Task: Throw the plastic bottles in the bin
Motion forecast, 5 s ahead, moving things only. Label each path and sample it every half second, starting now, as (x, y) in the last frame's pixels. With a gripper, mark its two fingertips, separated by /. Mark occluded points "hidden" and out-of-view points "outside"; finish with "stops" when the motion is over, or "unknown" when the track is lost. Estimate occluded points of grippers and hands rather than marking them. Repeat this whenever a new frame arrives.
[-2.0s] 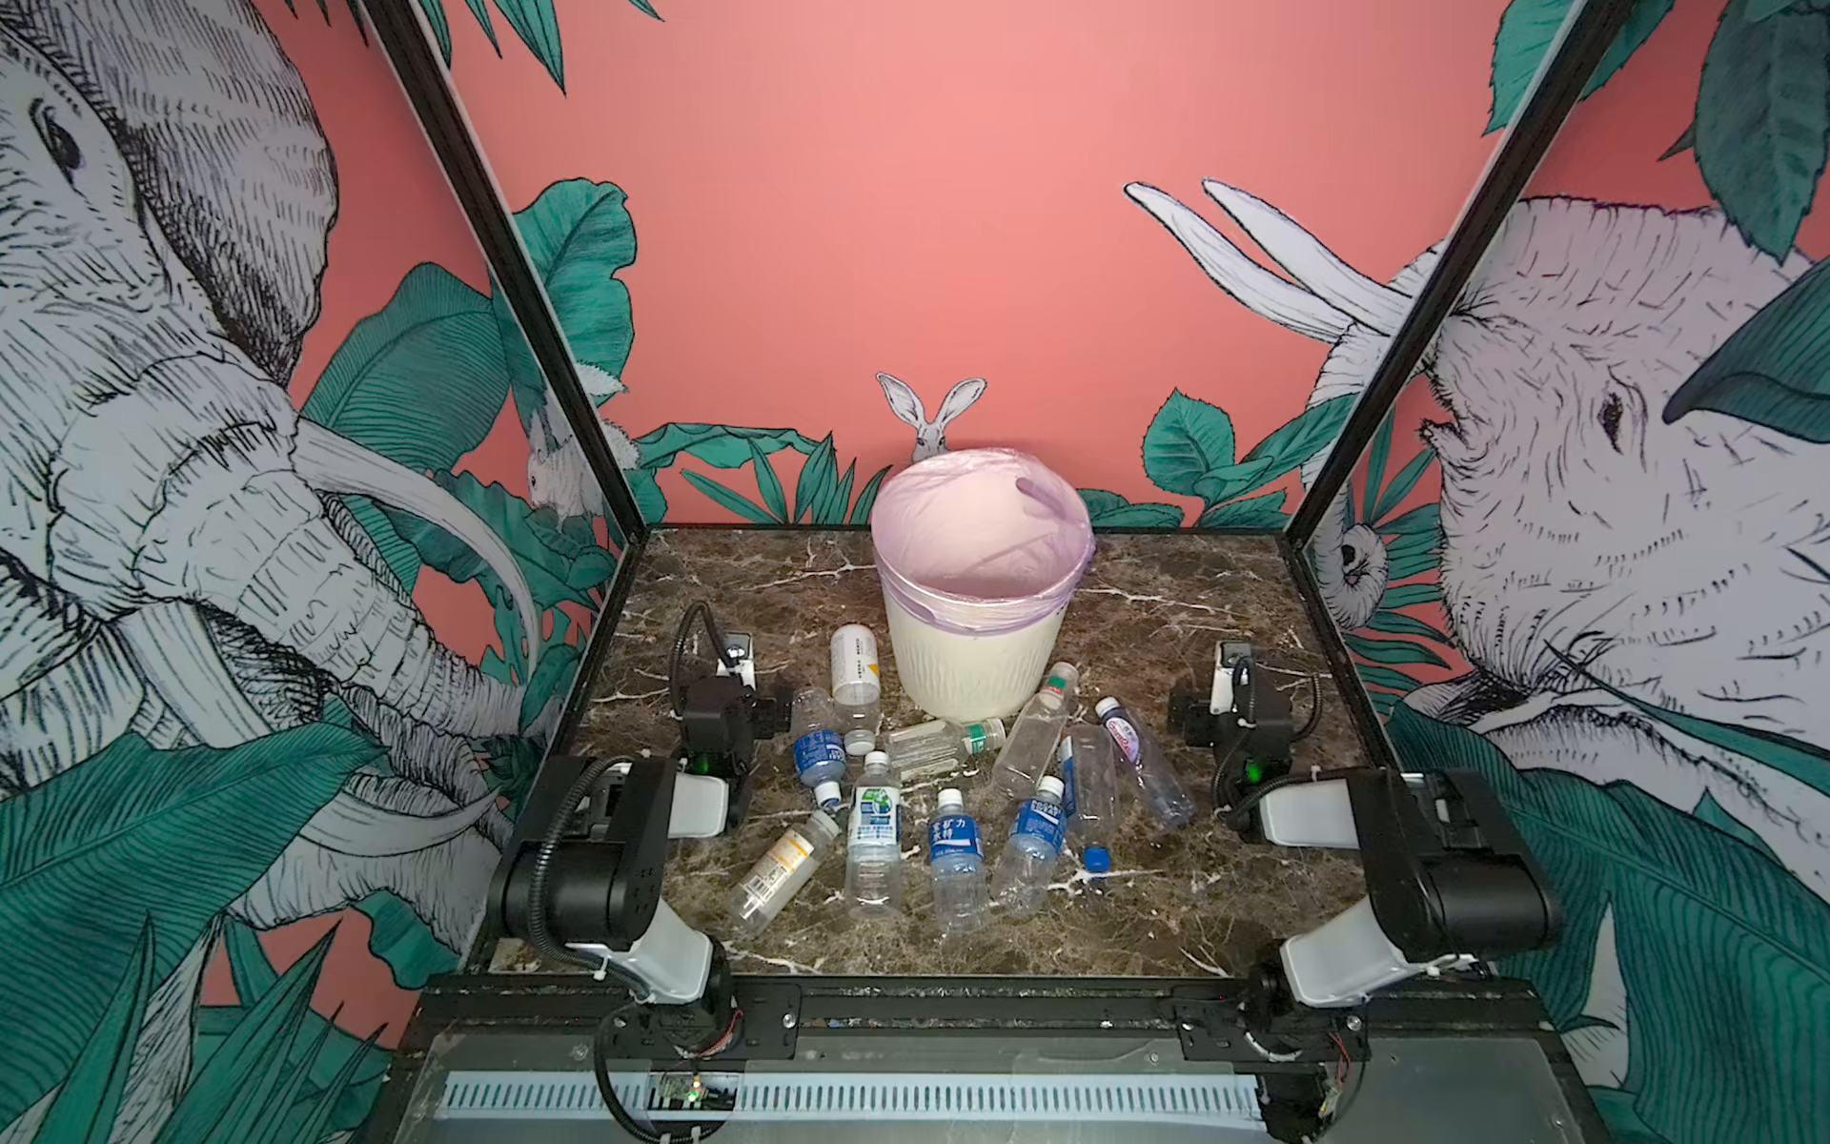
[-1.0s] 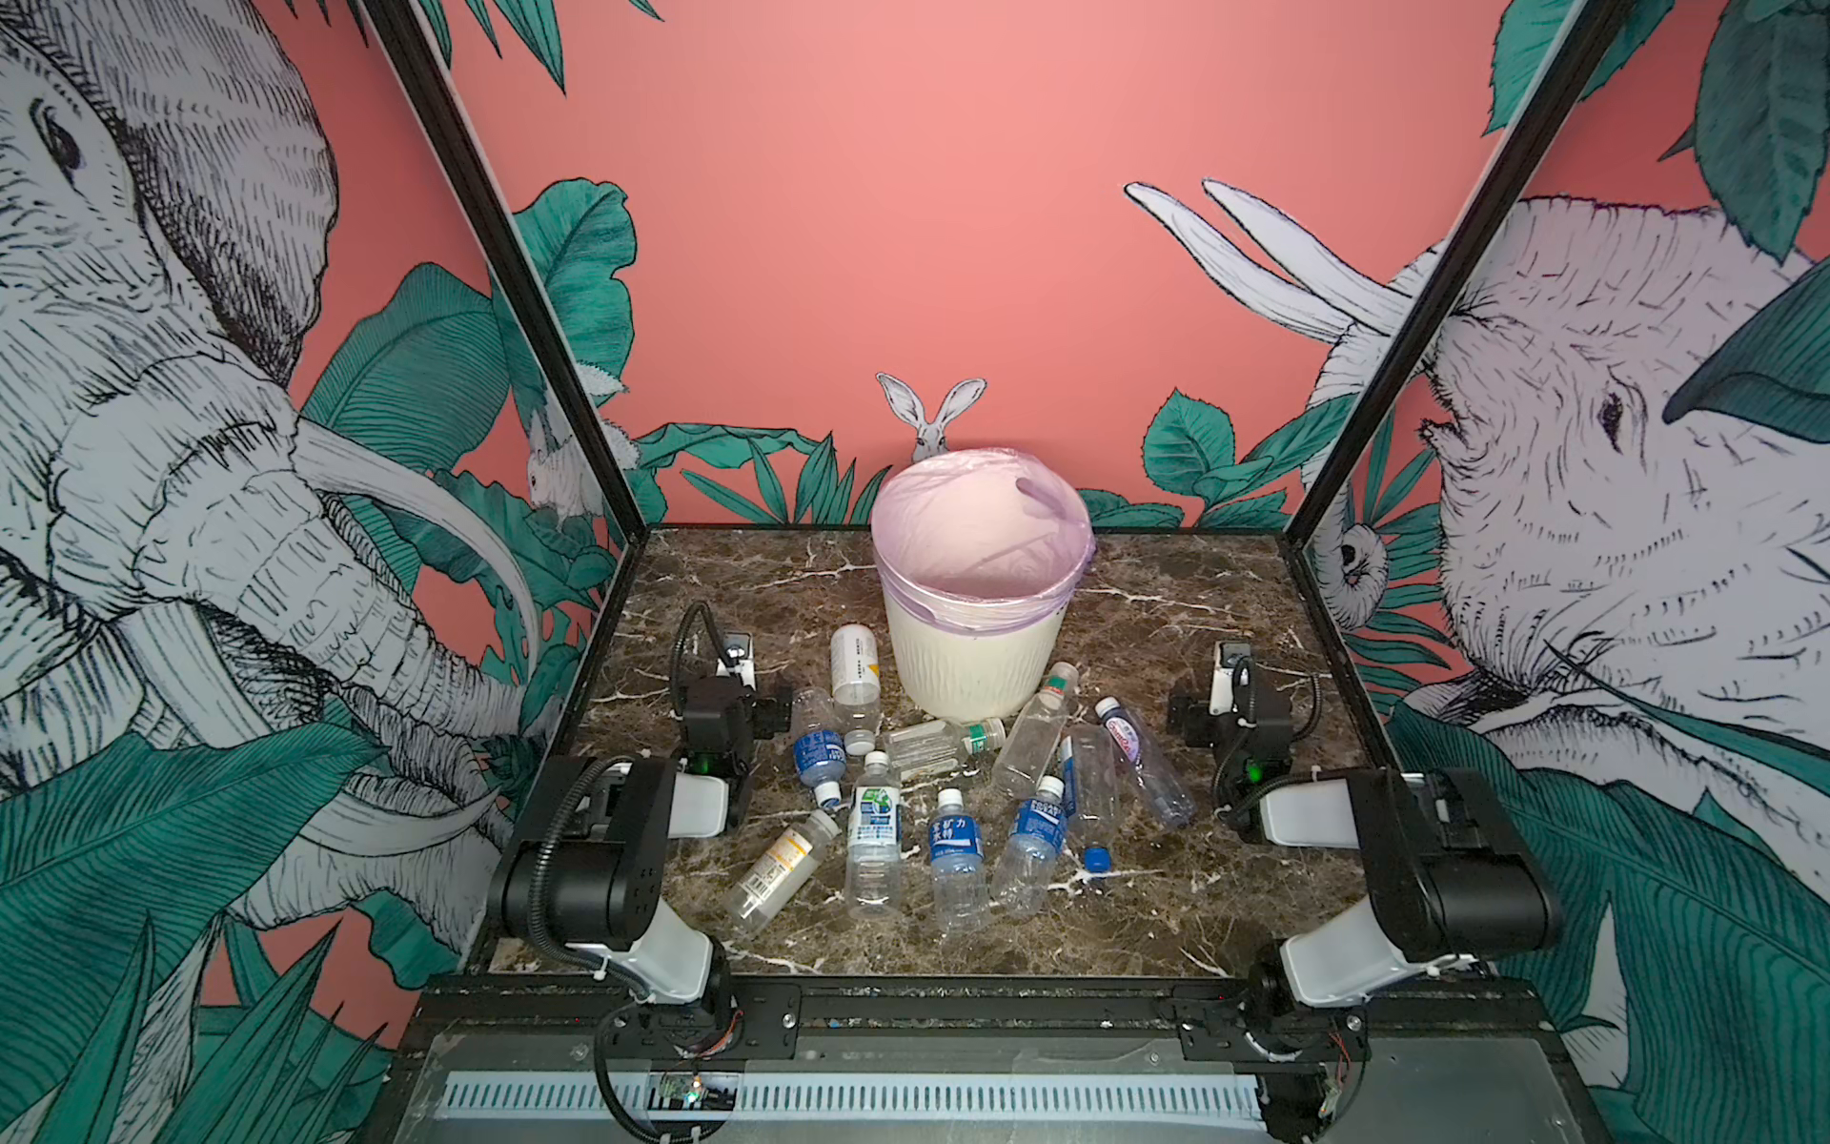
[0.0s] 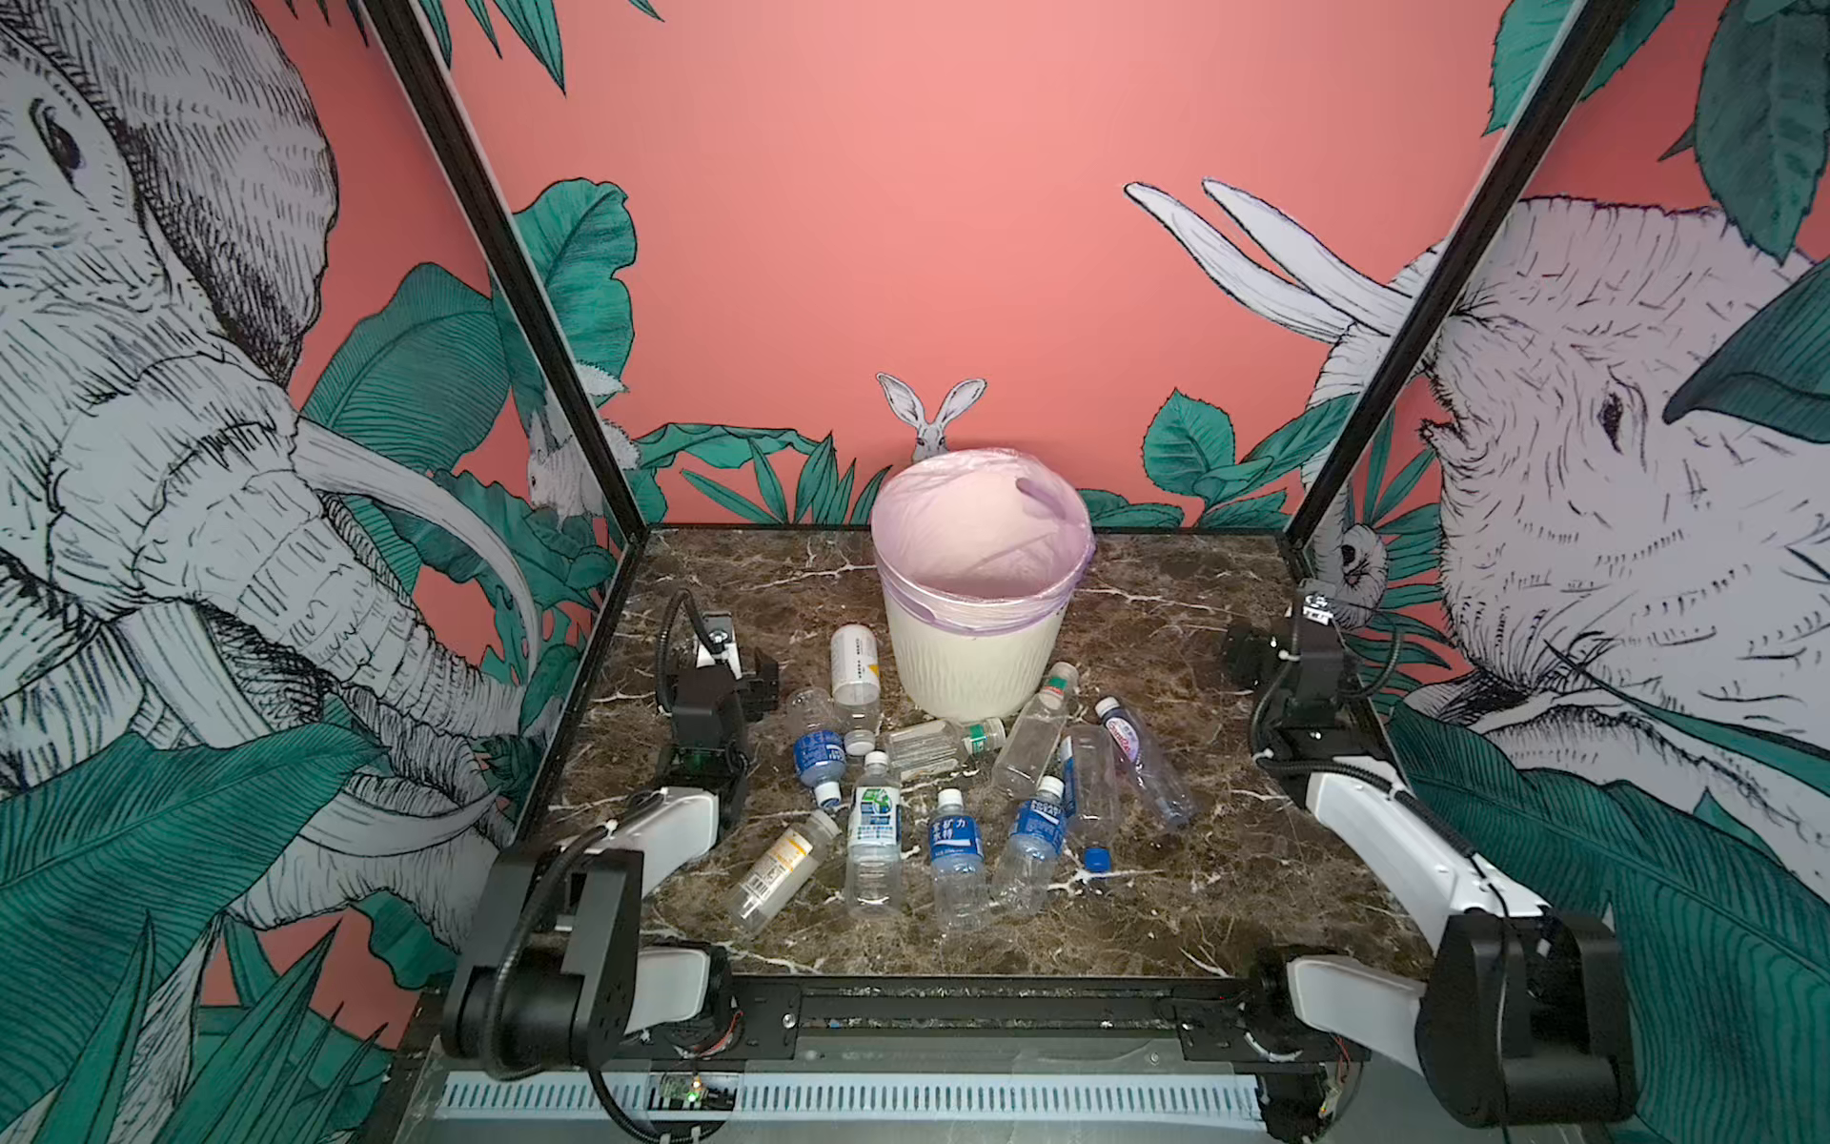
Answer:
clear bottle with green and blue label: (872, 829) (872, 829) (872, 829) (872, 829) (872, 829) (872, 829) (872, 829) (872, 829) (872, 824) (861, 792) (832, 752)
left gripper: (769, 658)/(772, 689) (806, 635)/(809, 666) (866, 706)/(861, 738) (915, 786)/(904, 818) (924, 818)/(899, 855) (917, 827)/(881, 865) (909, 832)/(869, 867) (902, 837)/(862, 864) (901, 844)/(858, 861) (878, 829)/(838, 818) (852, 792)/(801, 781)
right gripper: (1232, 632)/(1227, 666) (1187, 672)/(1184, 704) (1152, 715)/(1152, 749) (1144, 715)/(1144, 752) (1118, 724)/(1123, 765) (1106, 726)/(1112, 769) stops

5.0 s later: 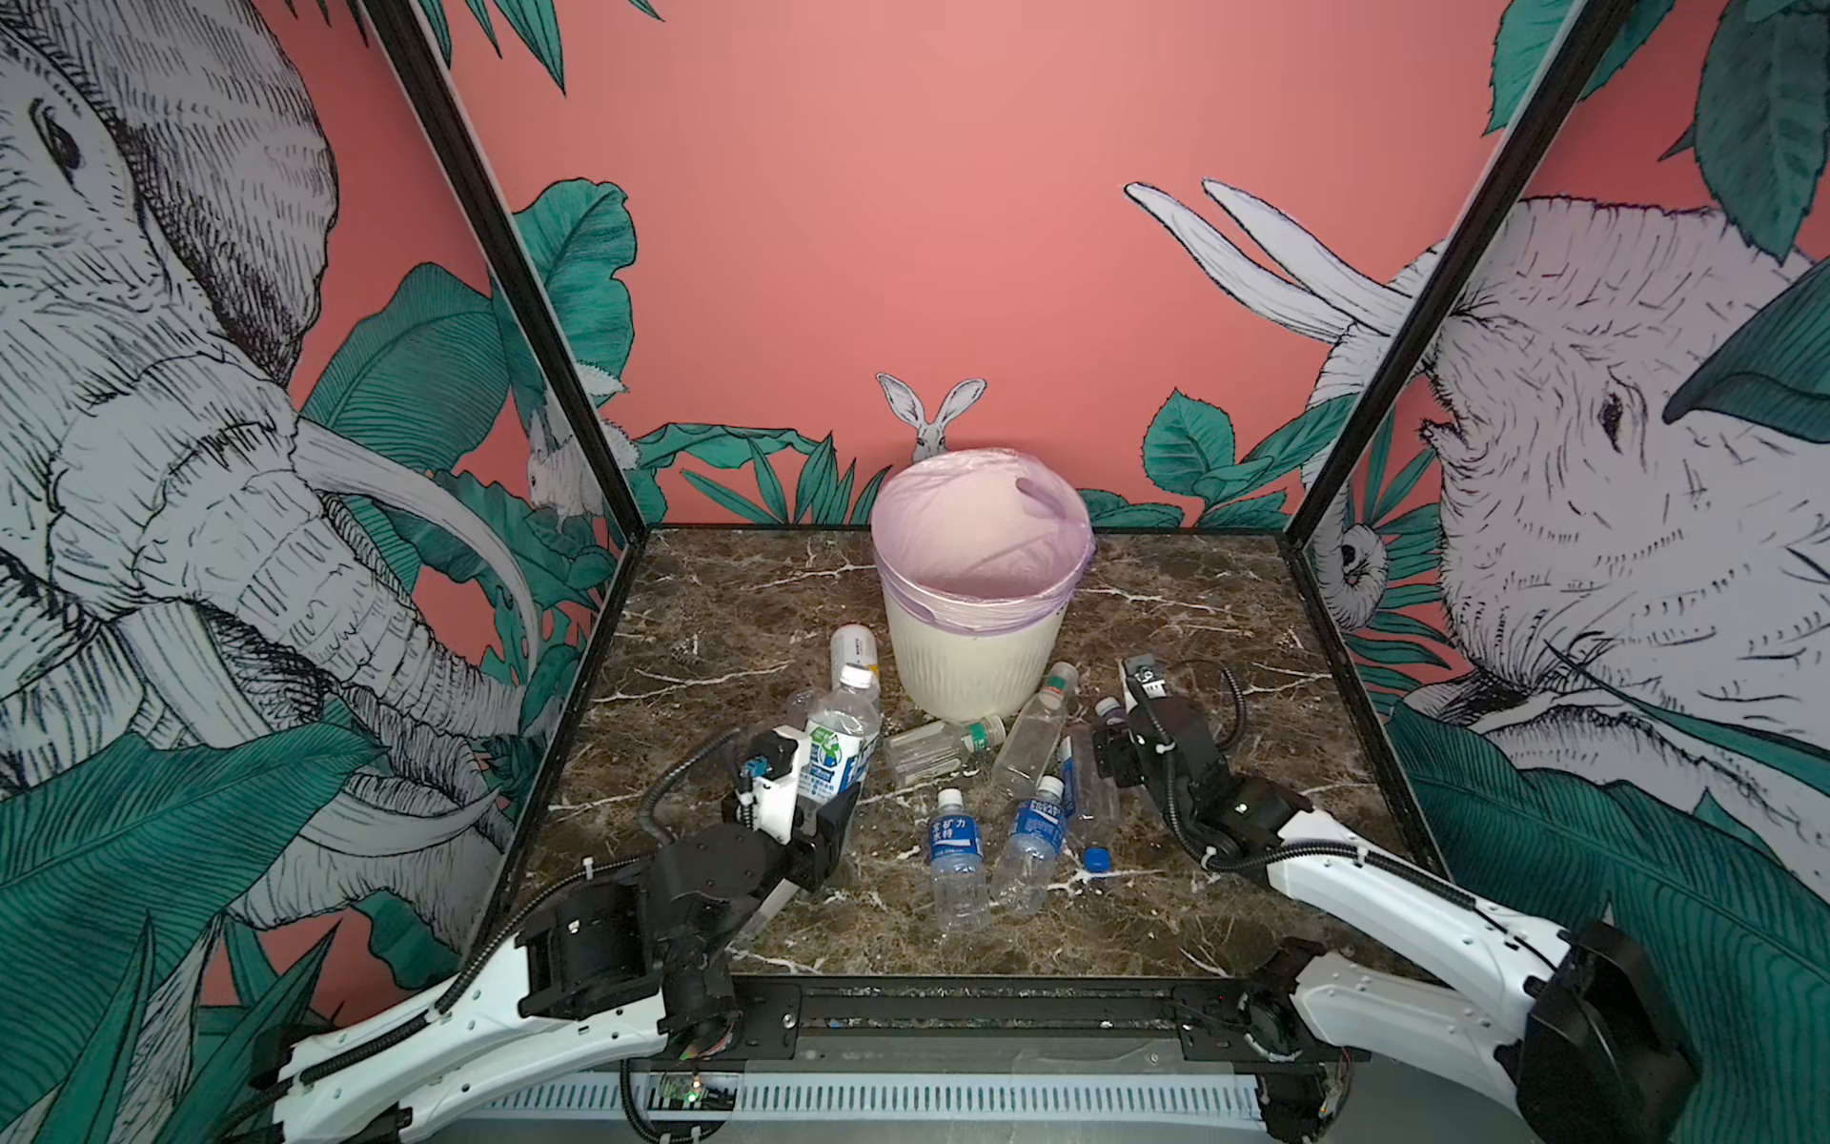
clear bottle with green and blue label: (832, 752) (807, 674) (911, 535) (998, 549) hidden hidden hidden hidden hidden hidden hidden
left gripper: (852, 792)/(801, 781) (837, 712)/(773, 704) (933, 570)/(880, 562) (991, 504)/(966, 550) (912, 509)/(895, 581) (891, 636)/(875, 690) (881, 735)/(866, 778) (885, 740)/(871, 786) stops
right gripper: (1095, 726)/(1101, 769) (1095, 726)/(1100, 769) (1093, 724)/(1099, 766) (1092, 724)/(1098, 766) (1075, 724)/(1081, 766) (1063, 741)/(1068, 786) (1049, 758)/(1061, 804) (1053, 764)/(1080, 797) (1057, 771)/(1098, 791) (1072, 779)/(1115, 788) (1093, 760)/(1134, 776)

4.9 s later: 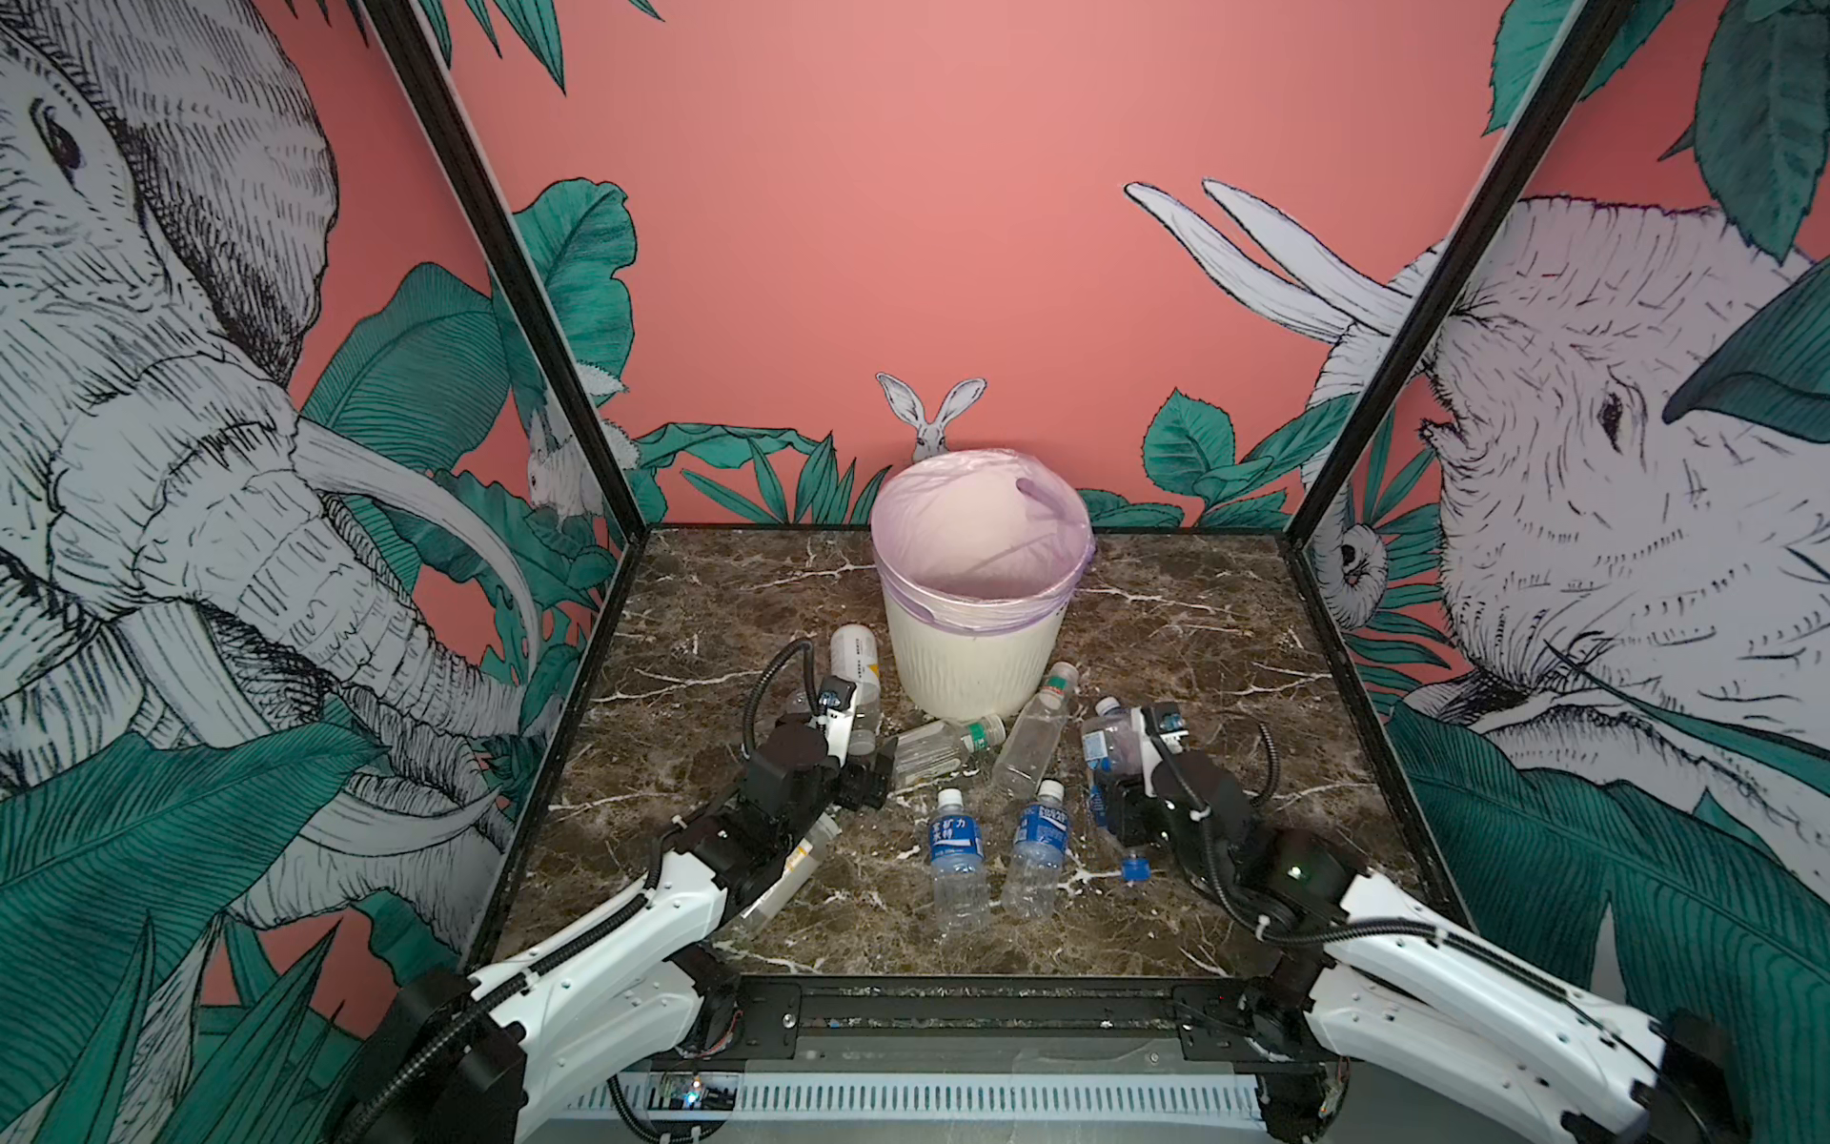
right gripper: (1095, 784)/(1138, 795) (1085, 666)/(1118, 701) (1074, 549)/(1098, 606) (1064, 432)/(1078, 512) (1082, 583)/(1088, 641) (1084, 671)/(1087, 721) (1064, 695)/(1067, 746) (1035, 698)/(1041, 746) (1025, 704)/(1040, 750) (1016, 711)/(1039, 753) (1013, 718)/(1045, 751)

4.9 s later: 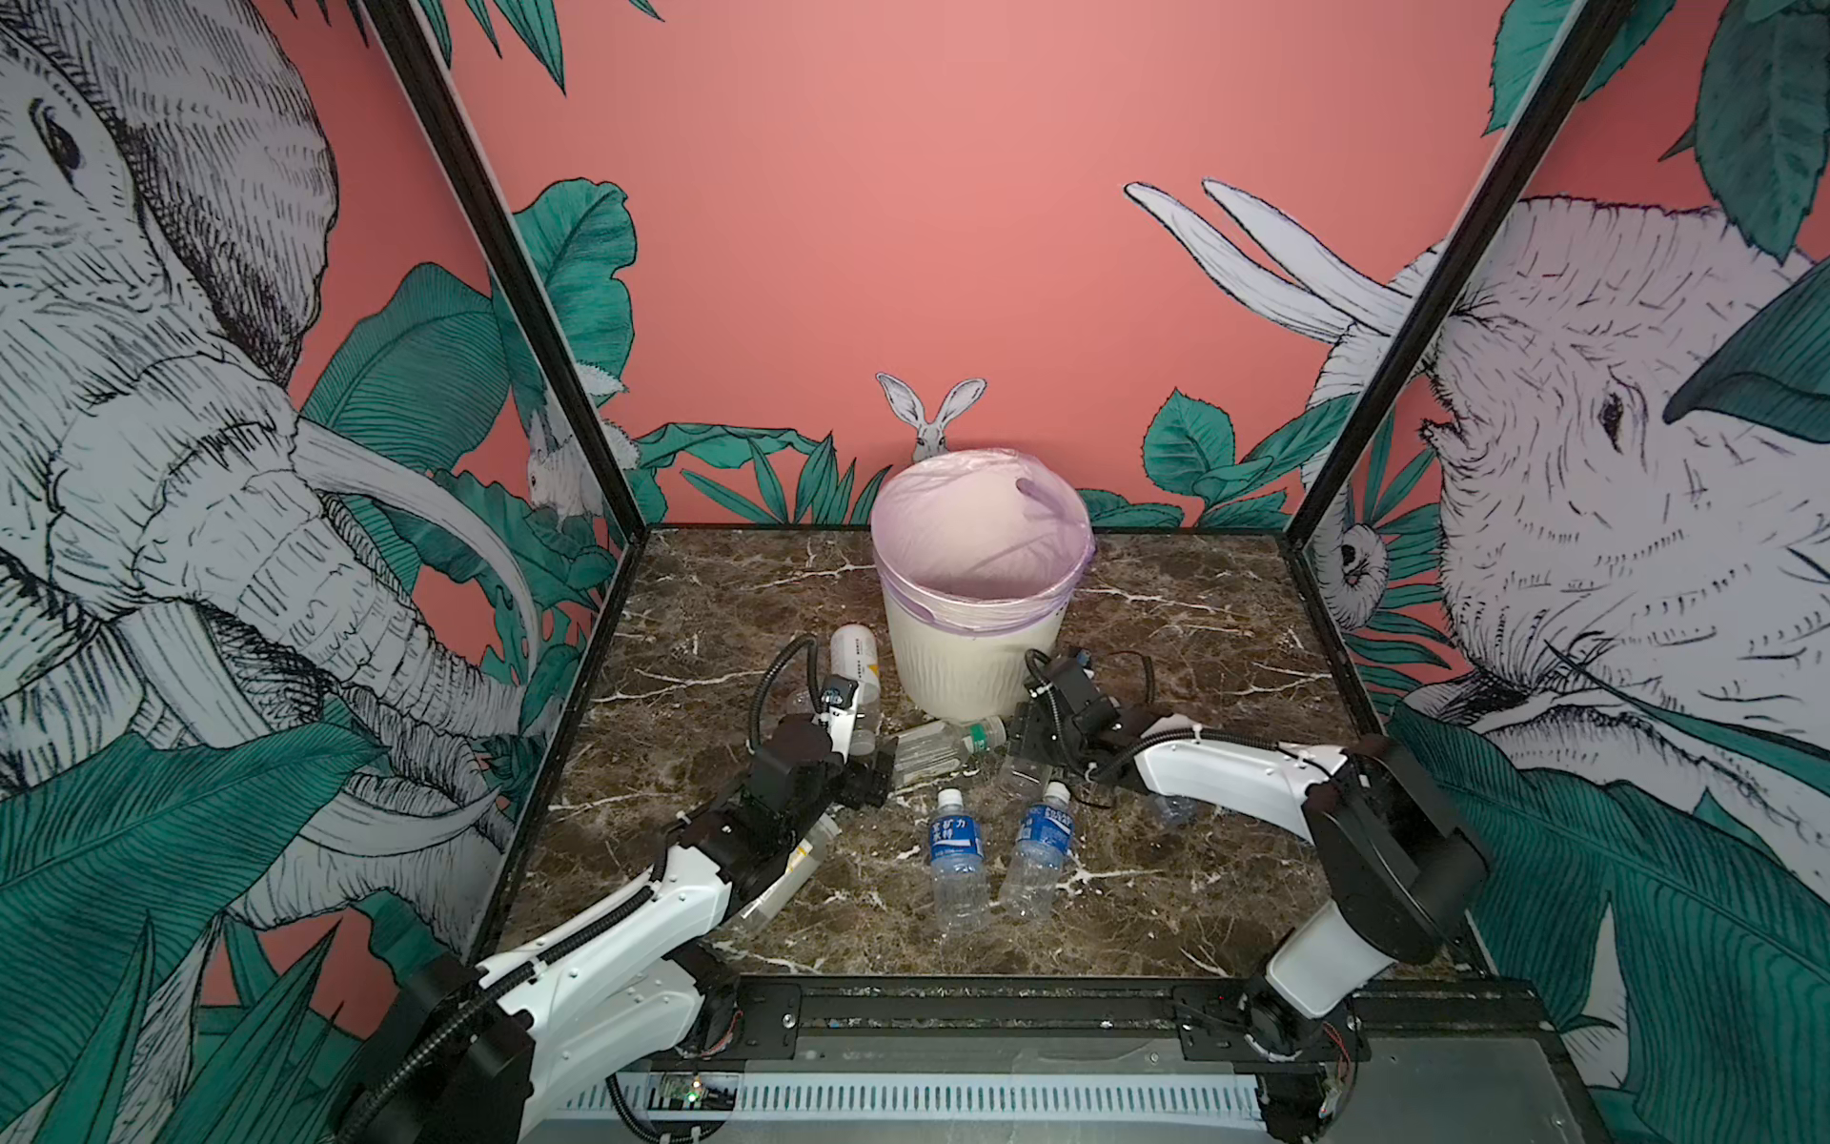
square bottle with green neck band: (1032, 732) (1042, 724) (1053, 712) (1090, 684) (1145, 683) (1170, 567) (1062, 558) (986, 577) stops
right gripper: (1012, 718)/(1044, 752) (1020, 716)/(1055, 746) (1032, 711)/(1069, 736) (1069, 692)/(1108, 717) (1122, 704)/(1167, 730) (1144, 597)/(1195, 625) (1067, 492)/(1095, 542) (1050, 461)/(1063, 525) (1099, 534)/(1107, 591) (1102, 609)/(1103, 659) (1101, 633)/(1103, 682)

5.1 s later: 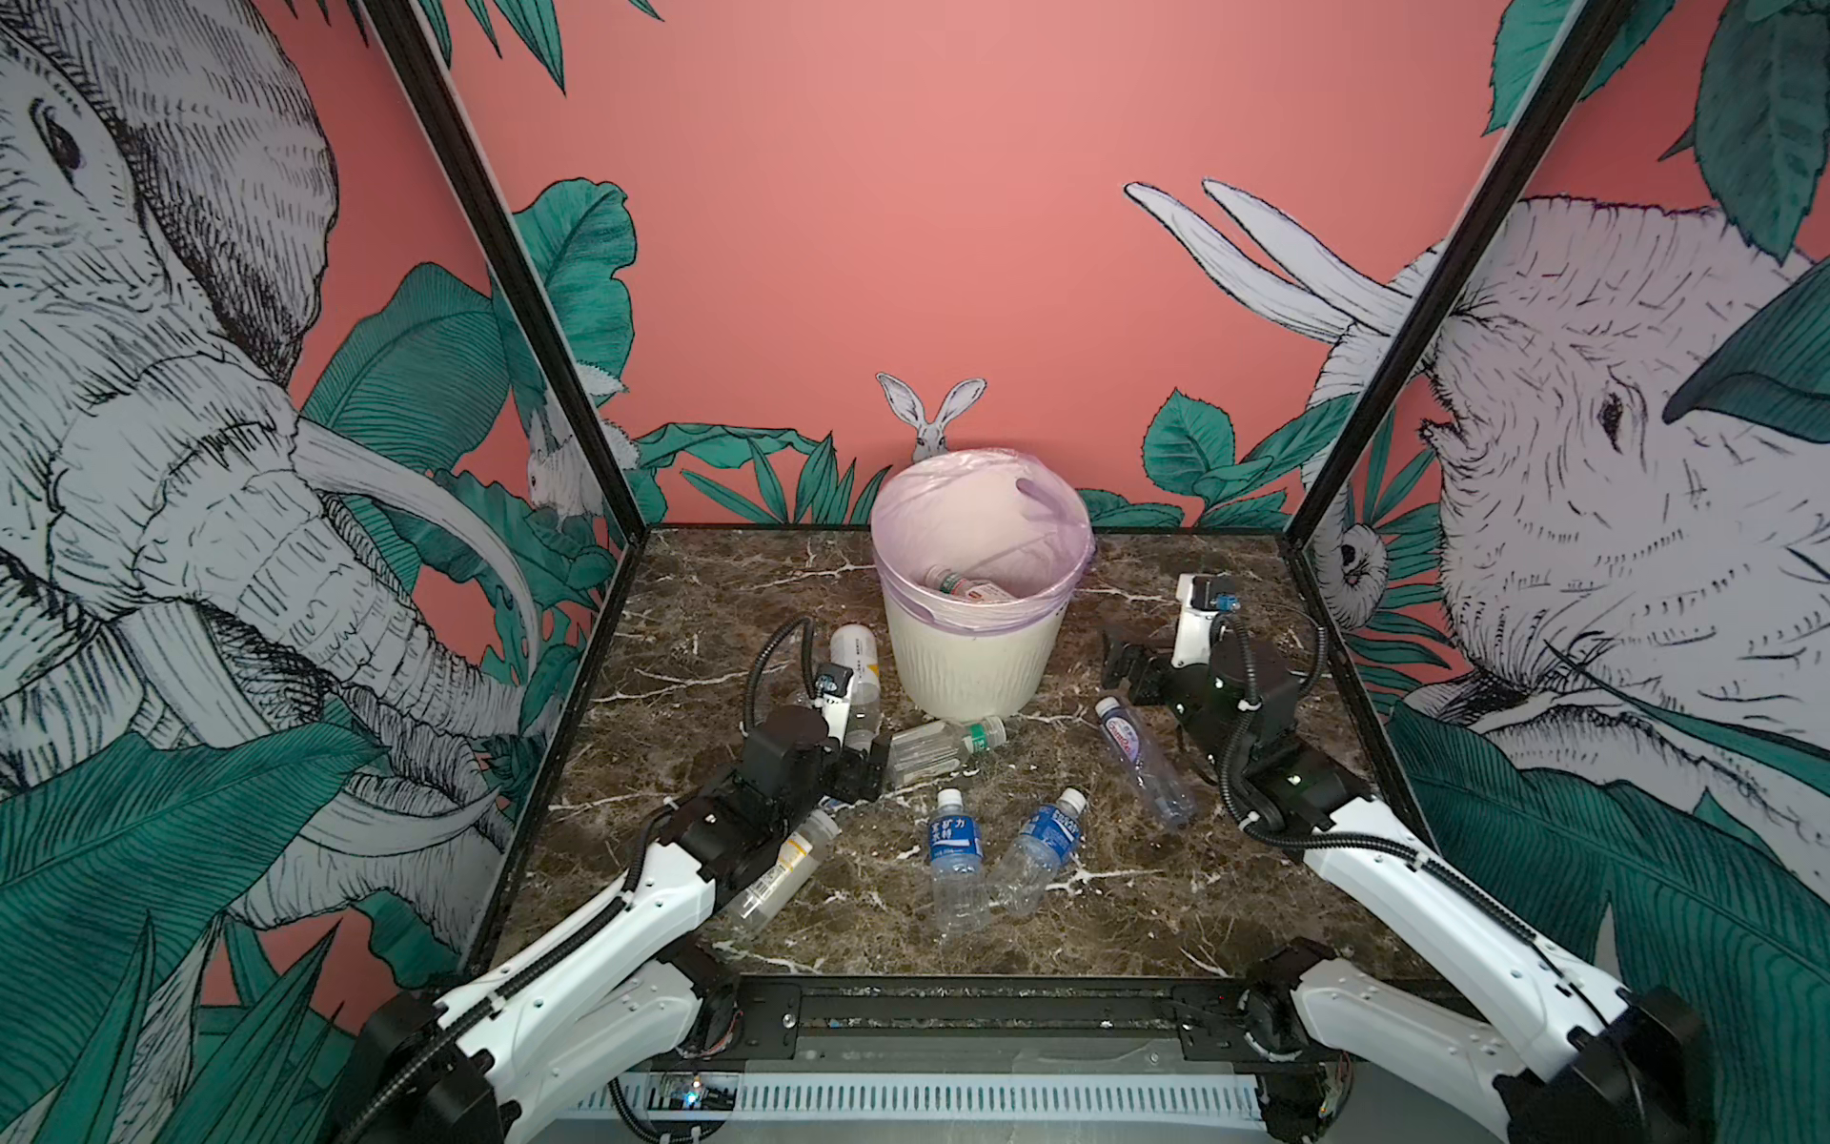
clear bottle with yellow and white label: (783, 869) (783, 869) (783, 869) (783, 869) (787, 870) (803, 874) (838, 859) (860, 848) (865, 841) (865, 824) (844, 783)
left gripper: (889, 741)/(875, 792) (873, 765)/(861, 818) (860, 789)/(849, 844) (854, 814)/(845, 871) (851, 830)/(839, 890) (859, 818)/(828, 894) (883, 820)/(845, 877) (898, 844)/(851, 870) (899, 857)/(852, 866) (888, 851)/(845, 848) (868, 814)/(819, 810)

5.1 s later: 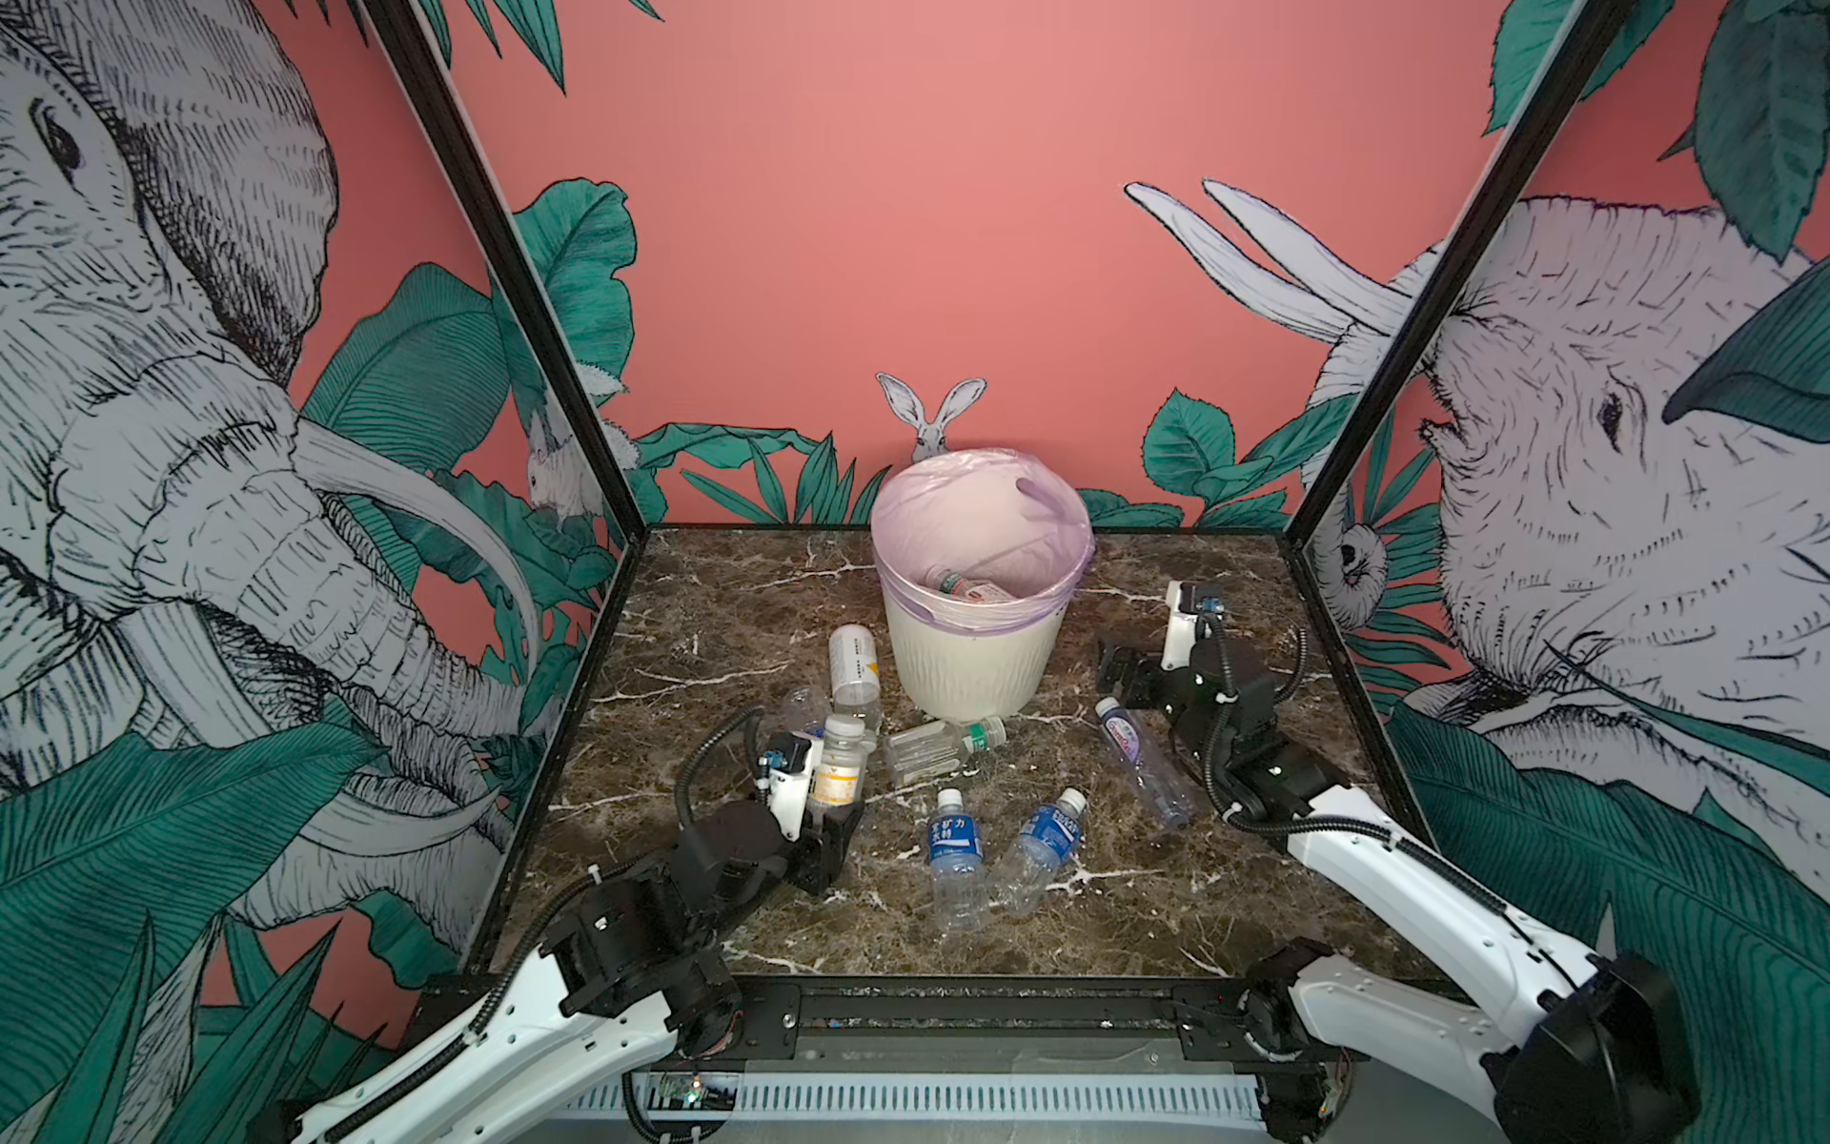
clear bottle with yellow and white label: (838, 772) (801, 706) (926, 489) (981, 562) (1004, 578) stops
left gripper: (864, 804)/(812, 801) (838, 729)/(775, 735) (952, 521)/(898, 526) (966, 471)/(952, 527) (898, 532)/(884, 597) (897, 661)/(884, 718) (896, 718)/(884, 767) (900, 734)/(885, 782) (904, 749)/(886, 798) stops
right gripper: (1101, 635)/(1101, 686) (1101, 635)/(1101, 686) (1098, 635)/(1098, 686) (1097, 635)/(1097, 686) (1092, 636)/(1092, 685) (1094, 664)/(1097, 712) (1101, 705)/(1110, 749) (1101, 721)/(1127, 756) (1101, 738)/(1144, 764) stops

